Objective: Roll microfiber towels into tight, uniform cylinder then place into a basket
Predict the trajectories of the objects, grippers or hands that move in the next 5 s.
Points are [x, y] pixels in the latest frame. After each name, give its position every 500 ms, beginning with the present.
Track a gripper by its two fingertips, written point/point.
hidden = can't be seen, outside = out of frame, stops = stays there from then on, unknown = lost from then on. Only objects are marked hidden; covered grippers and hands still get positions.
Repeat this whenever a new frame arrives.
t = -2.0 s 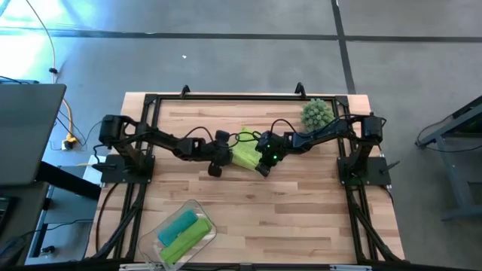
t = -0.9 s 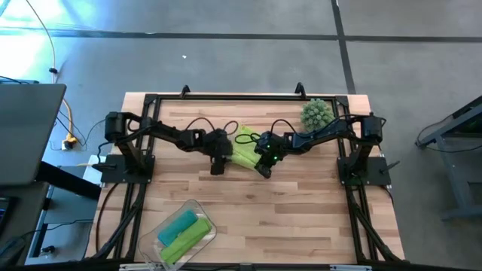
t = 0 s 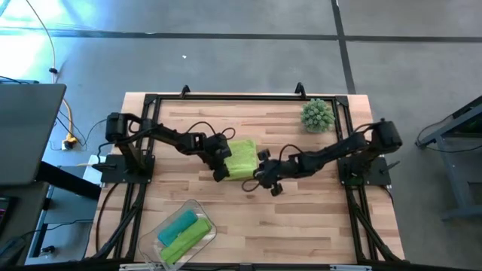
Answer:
robot's left gripper: [228, 176]/[228, 177] [229, 177]/[229, 178] [228, 177]/[228, 179] [224, 175]/[223, 180] [230, 171]/[229, 178] [230, 172]/[230, 178] [230, 178]/[230, 181] [230, 177]/[230, 179] [231, 177]/[231, 180] [227, 165]/[227, 171] [230, 167]/[230, 173]

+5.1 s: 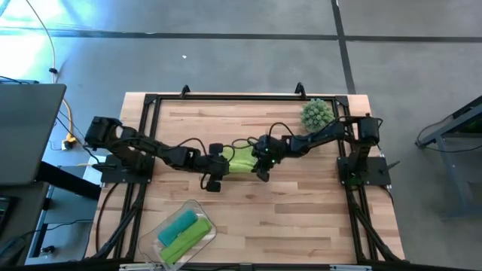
robot's right gripper: [254, 173]/[254, 173] [255, 173]/[255, 172] [259, 172]/[258, 166] [254, 176]/[252, 170] [254, 172]/[254, 166] [255, 170]/[255, 170] [256, 170]/[256, 170] [257, 172]/[257, 168] [258, 178]/[256, 172] [253, 173]/[251, 164] [253, 170]/[253, 161]

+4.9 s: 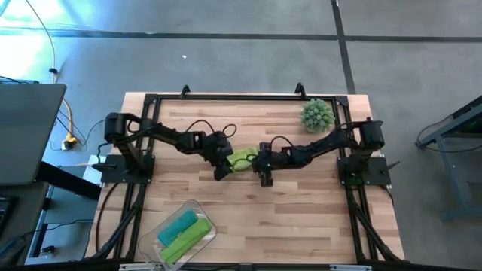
robot's left gripper: [231, 169]/[232, 174] [233, 168]/[233, 174] [235, 161]/[235, 167] [230, 166]/[231, 168] [230, 167]/[230, 169] [230, 169]/[231, 170] [230, 168]/[231, 170] [225, 161]/[224, 168] [232, 167]/[231, 174] stops
robot's right gripper: [253, 170]/[253, 161] [253, 168]/[253, 163] [252, 168]/[252, 168] [252, 174]/[252, 172] [253, 183]/[251, 176] [252, 176]/[250, 167] [251, 173]/[251, 166] [250, 171]/[250, 170] [252, 175]/[252, 175] [251, 176]/[252, 174] [255, 168]/[255, 163]

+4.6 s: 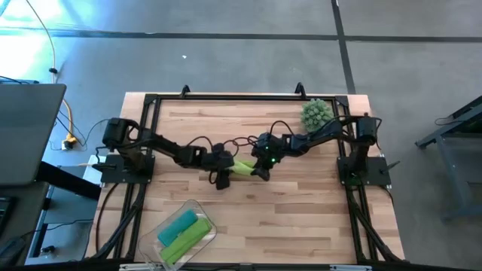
lime green microfiber towel: [242, 167] [241, 167] [240, 166] [240, 167] [241, 167] [241, 167] [241, 167] [239, 164] [235, 168] [227, 184] [203, 218]
robot's left gripper: [231, 169]/[231, 175] [232, 170]/[232, 172] [233, 170]/[233, 172] [232, 169]/[233, 172] [240, 165]/[240, 173] [244, 165]/[244, 173] [242, 166]/[242, 169] [243, 161]/[243, 162] [237, 165]/[237, 166] [228, 183]/[228, 184] [204, 215]/[204, 216]
robot's right gripper: [252, 176]/[252, 173] [254, 170]/[253, 164] [249, 177]/[248, 169] [250, 175]/[250, 166] [250, 175]/[250, 167] [250, 175]/[250, 167] [255, 175]/[255, 166] [267, 170]/[267, 162] [276, 165]/[276, 159] [283, 164]/[283, 158] [287, 163]/[287, 157]

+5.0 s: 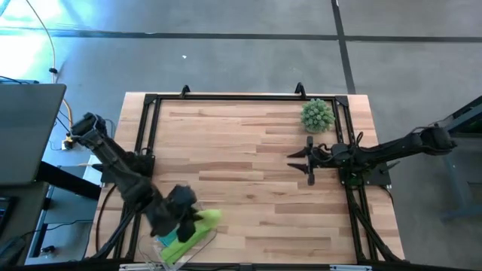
lime green microfiber towel: [203, 218] [199, 221] [194, 224] [191, 226] [190, 228] [189, 229] [188, 231] stops
robot's left gripper: [204, 215]/[204, 216] [184, 229]/[184, 230] [187, 226]/[187, 227] [189, 218]/[190, 219] [186, 220]/[186, 221] [187, 222]/[188, 223] [182, 225]/[188, 232] [183, 220]/[188, 231] [194, 202]/[194, 212] [196, 179]/[196, 189] [188, 163]/[188, 171]
robot's right gripper: [287, 163]/[287, 157] [287, 163]/[287, 157] [287, 163]/[287, 157] [287, 163]/[287, 157] [287, 163]/[287, 157] [287, 164]/[287, 158] [288, 165]/[288, 159] [289, 167]/[289, 161] [289, 167]/[290, 161] [294, 160]/[294, 154] [300, 145]/[301, 139]

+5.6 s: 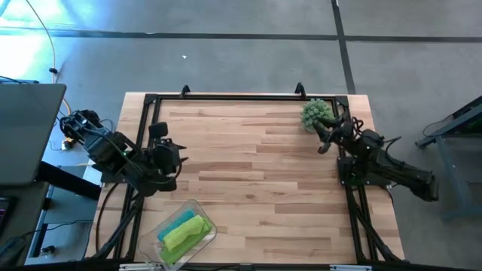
robot's left gripper: [186, 149]/[187, 157] [186, 149]/[187, 157] [192, 151]/[194, 159] [213, 140]/[216, 147] [203, 138]/[207, 143] [197, 144]/[198, 145] [197, 151]/[199, 154] [193, 149]/[194, 151] [188, 144]/[188, 145] stops
robot's right gripper: [312, 123]/[315, 118] [320, 111]/[324, 108] stops

